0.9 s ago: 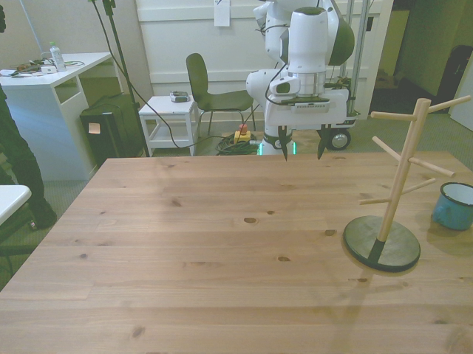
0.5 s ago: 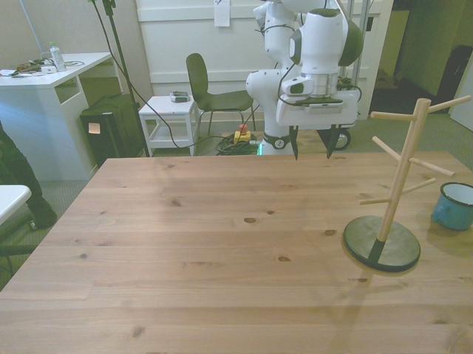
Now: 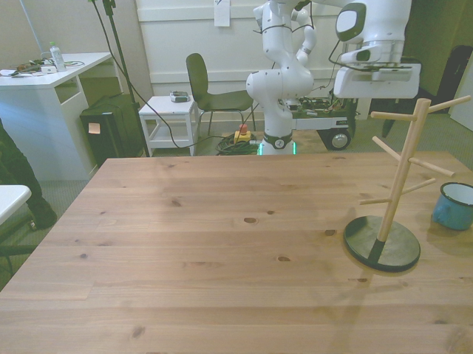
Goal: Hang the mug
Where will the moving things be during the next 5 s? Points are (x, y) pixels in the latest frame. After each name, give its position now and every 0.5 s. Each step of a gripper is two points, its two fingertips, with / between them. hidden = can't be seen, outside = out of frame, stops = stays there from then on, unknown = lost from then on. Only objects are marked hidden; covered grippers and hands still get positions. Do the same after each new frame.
blue enamel mug: (455, 206) (455, 206) (455, 206) (455, 206) (455, 206) (455, 206) (455, 206) (455, 206) (436, 202) (426, 198) (406, 173)
gripper: (353, 135)/(382, 135) (394, 150)/(426, 151) (427, 159)/(460, 160) (438, 174)/(470, 175) (447, 183)/outside (458, 193)/outside (459, 197)/outside (457, 196)/outside (451, 192)/(459, 193) (447, 191)/(448, 191) (427, 166)/(427, 166)

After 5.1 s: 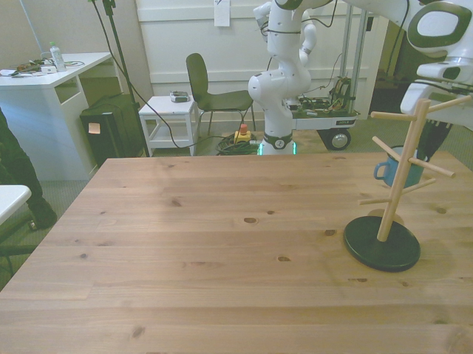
blue enamel mug: (401, 167) (378, 131) (368, 123) (372, 122) (378, 125) (386, 130) (394, 136) (400, 139) (376, 169) (374, 171) (372, 172)
wooden mug tree: (398, 187) (398, 187) (398, 187) (398, 187) (395, 188) (394, 188) (394, 188) (394, 188) (393, 185) (390, 186) (387, 186)
gripper: (422, 159)/(423, 159) (397, 119)/(397, 120) (387, 111)/(387, 111) (393, 109)/(394, 109) (399, 111)/(399, 111) (406, 118)/(406, 118) (414, 122)/(415, 122) (421, 125)/(421, 125) (421, 122)/(425, 123) (415, 120)/(432, 122) (376, 112)/(408, 114)

